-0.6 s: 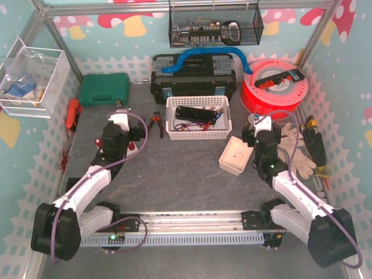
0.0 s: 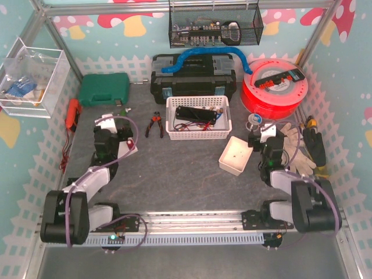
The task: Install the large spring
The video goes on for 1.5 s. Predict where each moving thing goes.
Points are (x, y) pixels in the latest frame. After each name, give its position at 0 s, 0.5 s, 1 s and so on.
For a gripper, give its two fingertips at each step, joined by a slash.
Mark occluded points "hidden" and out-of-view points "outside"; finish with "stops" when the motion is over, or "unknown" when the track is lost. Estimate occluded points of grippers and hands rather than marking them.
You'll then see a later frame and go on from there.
robot's left gripper: (106, 121)/(127, 118) (114, 126)/(134, 125) stops

